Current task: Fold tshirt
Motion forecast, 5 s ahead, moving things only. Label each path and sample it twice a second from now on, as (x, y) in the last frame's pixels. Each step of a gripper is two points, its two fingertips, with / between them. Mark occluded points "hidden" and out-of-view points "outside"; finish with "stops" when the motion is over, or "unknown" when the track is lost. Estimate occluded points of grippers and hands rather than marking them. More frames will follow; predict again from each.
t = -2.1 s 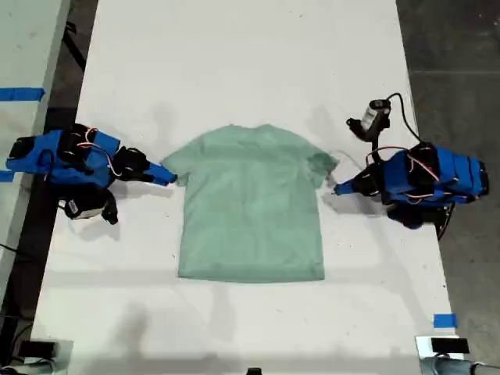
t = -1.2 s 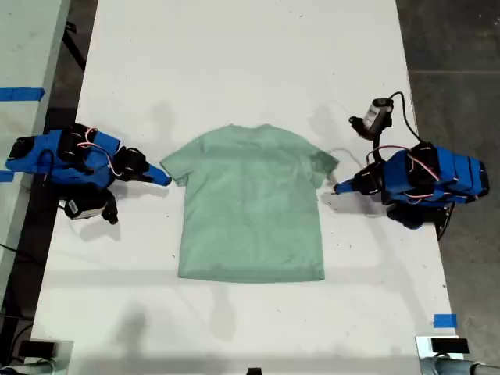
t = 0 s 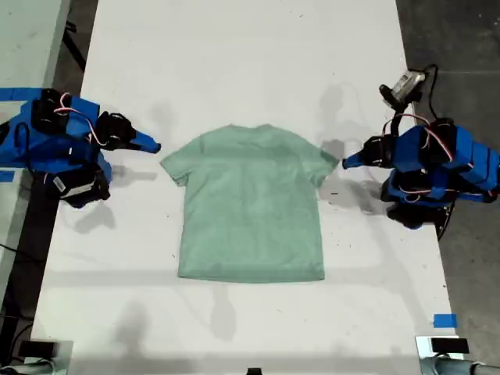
green t-shirt: (251, 202) (251, 202) (251, 202) (251, 202) (251, 202) (253, 201) stops
robot's left gripper: (155, 151)/(155, 151) (157, 113)/(157, 113) (156, 115)/(156, 115) (158, 117)/(158, 117) (160, 118)/(160, 118) (162, 132)/(162, 132) (165, 137)/(165, 137) (165, 137)/(165, 137) (166, 138)/(166, 138) (168, 138)/(168, 138) (165, 141)/(176, 142)
robot's right gripper: (346, 162)/(346, 162) (352, 135)/(351, 135) (353, 132)/(342, 135) (345, 146)/(331, 150) (341, 160)/(327, 165) (340, 159)/(339, 159) (337, 133)/(336, 133) (303, 141)/(301, 142) (261, 170)/(260, 170) (269, 162)/(253, 172) (306, 146)/(289, 157)

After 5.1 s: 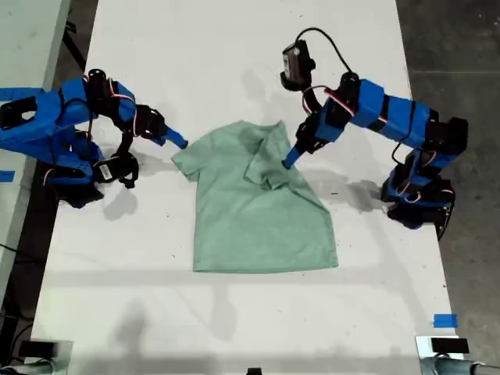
green t-shirt: (257, 200) (257, 200) (257, 200) (252, 199) (247, 198) stops
robot's left gripper: (164, 142)/(178, 144) (174, 145)/(193, 148) (170, 158)/(184, 160) (167, 154)/(167, 154) (188, 140)/(189, 140) (227, 139)/(228, 139) (221, 140)/(236, 144) (192, 161)/(206, 164) (181, 182)/(195, 184) (178, 183)/(192, 186) (178, 185)/(193, 188)
robot's right gripper: (310, 148)/(293, 159) (312, 149)/(295, 160) (321, 148)/(305, 157) (326, 147)/(311, 155) (328, 148)/(312, 156) (329, 150)/(314, 158) (332, 151)/(314, 159) (338, 167)/(323, 175) (322, 195)/(308, 200) (324, 214)/(310, 218) (317, 222)/(306, 226)

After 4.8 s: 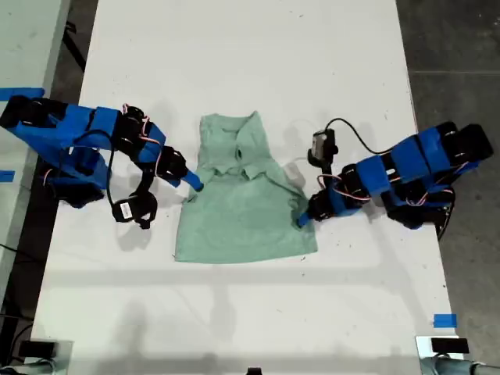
green t-shirt: (243, 197) (245, 197) (252, 198) (245, 196) (242, 195) (241, 195) (241, 195) (239, 194) stops
robot's left gripper: (178, 185)/(192, 187) (178, 186)/(192, 188) (178, 187)/(192, 189) (178, 187)/(192, 189) (178, 187)/(192, 190) (176, 192)/(190, 195) (177, 219)/(191, 222) (185, 230)/(199, 232) (191, 233)/(191, 233) (189, 222)/(189, 222) (225, 226)/(227, 226)
robot's right gripper: (319, 218)/(306, 222) (314, 226)/(313, 226) (324, 219)/(323, 220) (288, 228)/(287, 228) (274, 230)/(259, 238) (300, 202)/(284, 211) (303, 191)/(288, 199) (305, 190)/(291, 199) (314, 195)/(299, 203) stops

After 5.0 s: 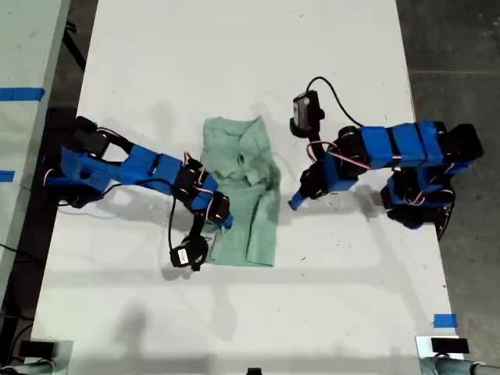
green t-shirt: (237, 193) (237, 193) (237, 193) (237, 193) (237, 193) (237, 193) (237, 193) (239, 195) (242, 200) (245, 173) (247, 170)
robot's left gripper: (225, 226)/(227, 226) (200, 213)/(218, 218) (177, 200)/(194, 202) (177, 221)/(193, 223) (185, 239)/(201, 242) (188, 252)/(202, 256) (191, 254)/(193, 255) (196, 261)/(196, 261) (199, 250)/(200, 250) (221, 173)/(221, 174) (204, 135)/(224, 135)
robot's right gripper: (314, 195)/(300, 202) (314, 195)/(300, 202) (314, 194)/(301, 200) (299, 212)/(278, 223) (287, 229)/(266, 241) (280, 235)/(260, 246) (270, 245)/(268, 246) (277, 259)/(276, 260) (273, 228)/(272, 229) (270, 173)/(269, 174) (287, 143)/(270, 149)

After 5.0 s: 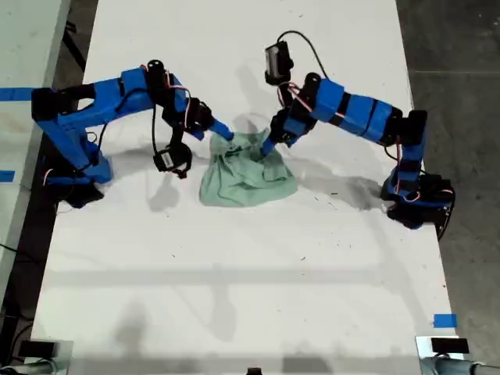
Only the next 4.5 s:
robot's left gripper: (204, 135)/(224, 135) (150, 72)/(168, 64) (156, 140)/(156, 140) (165, 185)/(165, 185) stops
robot's right gripper: (287, 143)/(270, 149) (358, 99)/(335, 100) (359, 156)/(355, 156) (337, 185)/(337, 185) (262, 189)/(262, 189) (250, 198)/(250, 198) (271, 110)/(271, 110) (313, 118)/(313, 118) (339, 190)/(339, 190) (338, 191)/(338, 192)

